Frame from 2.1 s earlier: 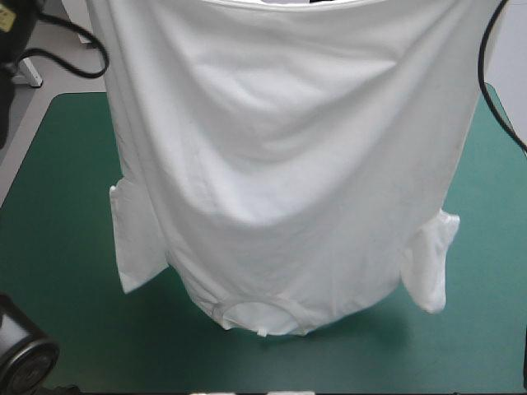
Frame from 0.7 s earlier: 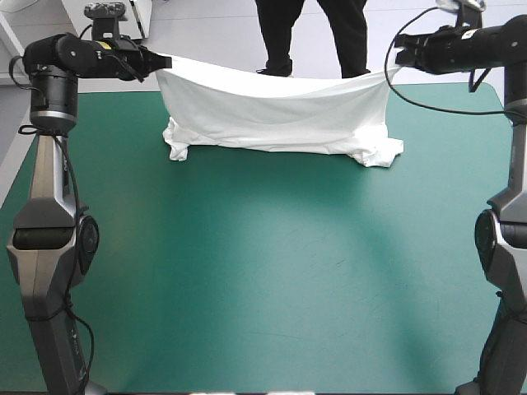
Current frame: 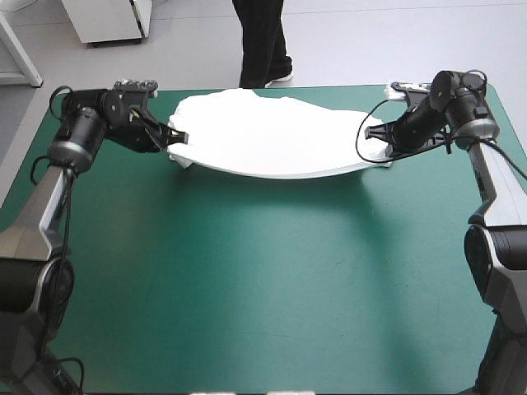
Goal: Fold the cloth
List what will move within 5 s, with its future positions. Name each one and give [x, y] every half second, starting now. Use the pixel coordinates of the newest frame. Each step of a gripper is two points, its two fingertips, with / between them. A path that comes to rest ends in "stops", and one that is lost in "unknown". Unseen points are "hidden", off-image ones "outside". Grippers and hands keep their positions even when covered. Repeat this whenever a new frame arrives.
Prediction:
white t-shirt: [278, 137] [278, 170] [278, 209] [278, 230] [279, 236] stops
left gripper: [167, 148]/[170, 149] [158, 214]/[161, 215] [146, 289]/[149, 290] [136, 329]/[139, 330] [125, 325]/[139, 328] [121, 267]/[149, 270] [134, 206]/[159, 207] [143, 187]/[167, 189] [150, 194]/[170, 197] [163, 196]/[175, 200] [172, 198]/[175, 200]
right gripper: [387, 154]/[390, 156] [394, 217]/[397, 219] [413, 299]/[416, 300] [420, 338]/[422, 339] [421, 330]/[436, 333] [420, 267]/[451, 270] [415, 219]/[445, 222] [409, 213]/[439, 216] [411, 212]/[439, 216] [411, 210]/[439, 214] [407, 199]/[434, 204]

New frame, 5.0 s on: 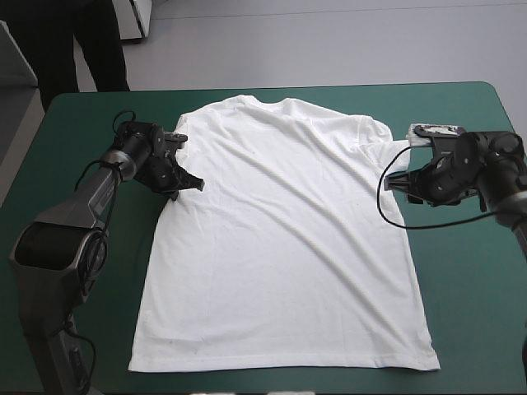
white t-shirt: [281, 237] [281, 237] [281, 237] [281, 237] [281, 235] [282, 199] [280, 169] [277, 139] [275, 110] [284, 85] [288, 107]
left gripper: [172, 198]/[175, 200] [172, 198]/[175, 200] [173, 198]/[176, 199] [173, 197]/[176, 199] [172, 193]/[176, 195] [161, 125]/[164, 125] [139, 89]/[143, 90] [118, 53]/[121, 54] [135, 24]/[138, 26] [161, 50]/[164, 51] [168, 102]/[172, 103]
right gripper: [408, 201]/[436, 205] [391, 183]/[417, 188] [380, 190]/[405, 192] [381, 195]/[394, 196] [382, 191]/[385, 191] [393, 118]/[396, 118] [409, 91]/[412, 92] [425, 65]/[428, 66] [415, 40]/[418, 42] [402, 57]/[405, 59] [399, 112]/[402, 114]

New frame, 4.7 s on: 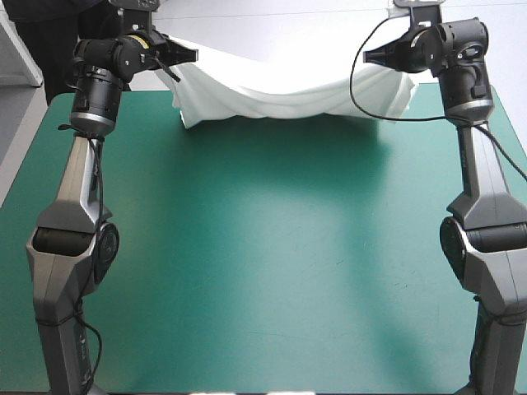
white t-shirt: [288, 82] [288, 119] [288, 156] [289, 189] [292, 217] [293, 228] stops
left gripper: [168, 64]/[171, 66] [169, 121]/[172, 123] [169, 178]/[173, 179] [170, 237]/[173, 239] [166, 274]/[170, 275] [155, 275]/[167, 276] [141, 264]/[167, 264] [125, 259]/[149, 260] [134, 267]/[148, 269] [142, 272]/[147, 273] [149, 256]/[152, 256]
right gripper: [397, 70]/[400, 72] [400, 134]/[403, 135] [403, 198]/[406, 199] [406, 249]/[409, 250] [412, 285]/[416, 285] [419, 276]/[432, 279] [425, 243]/[454, 248] [426, 239]/[455, 244] stops

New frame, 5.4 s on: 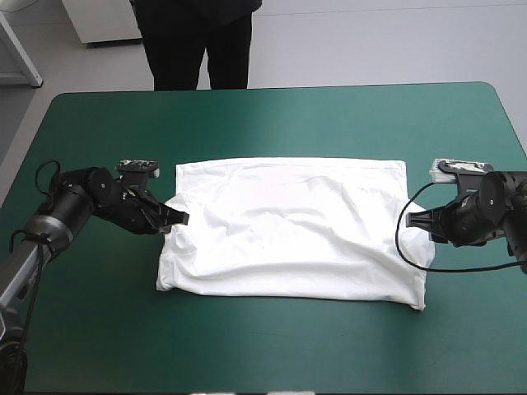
left gripper: [165, 230]/[168, 231] [183, 239]/[192, 241] [201, 248]/[216, 251] [193, 248]/[219, 252] [182, 244]/[207, 247] [179, 244]/[204, 247] [178, 243]/[203, 246] [179, 241]/[203, 245] [179, 240]/[204, 242] [180, 238]/[205, 241] [182, 236]/[206, 239]
right gripper: [430, 239]/[458, 244] [431, 240]/[458, 245] [431, 241]/[459, 246] [431, 241]/[459, 246] [432, 236]/[459, 241] [427, 216]/[454, 222] [424, 207]/[449, 213] [423, 217]/[444, 222] [419, 220]/[425, 221] [408, 210]/[412, 212] [391, 198]/[394, 200]

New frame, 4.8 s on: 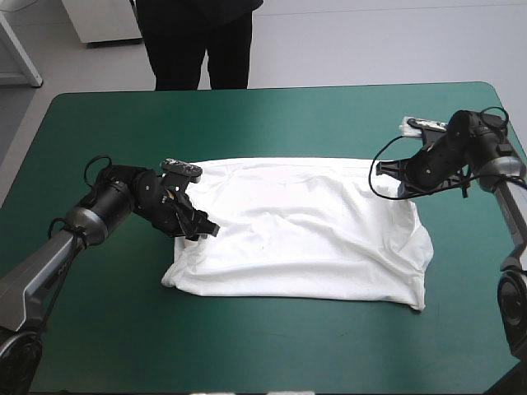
left gripper: [181, 236]/[206, 239] [183, 236]/[207, 238] [184, 235]/[209, 238] [184, 235]/[209, 238] [168, 240]/[194, 244] [149, 276]/[174, 280] [161, 282]/[182, 288] [170, 285]/[186, 290] [176, 287]/[186, 290] [181, 288]/[186, 290] [184, 268]/[188, 270]
right gripper: [399, 196]/[403, 197] [376, 202]/[379, 204] [352, 209]/[356, 210] [338, 214]/[359, 218] [366, 211]/[392, 211] [391, 219]/[421, 223] [411, 224]/[442, 228] [417, 241]/[442, 245] [411, 268]/[427, 271] [405, 295]/[411, 296] [406, 279]/[410, 280]

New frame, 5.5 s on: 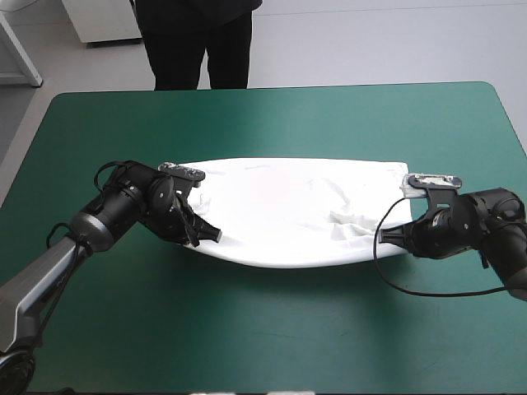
white t-shirt: [296, 211] [294, 190] [294, 182] stops
left gripper: [186, 243]/[189, 244] [186, 199]/[189, 201] [191, 159]/[194, 161] [202, 164]/[205, 166] [204, 166]/[215, 168] [198, 157]/[219, 160] [213, 147]/[233, 151] [243, 162]/[256, 165] [275, 189]/[281, 191] [281, 193]/[286, 195] [282, 193]/[287, 195]
right gripper: [409, 251]/[413, 253] [406, 202]/[409, 204] [393, 165]/[396, 167] [391, 162]/[394, 163] [385, 160]/[399, 163] [380, 158]/[400, 161] [384, 153]/[404, 156] [387, 151]/[407, 154] [388, 151]/[408, 154] [409, 160]/[429, 170] [411, 177]/[431, 192]

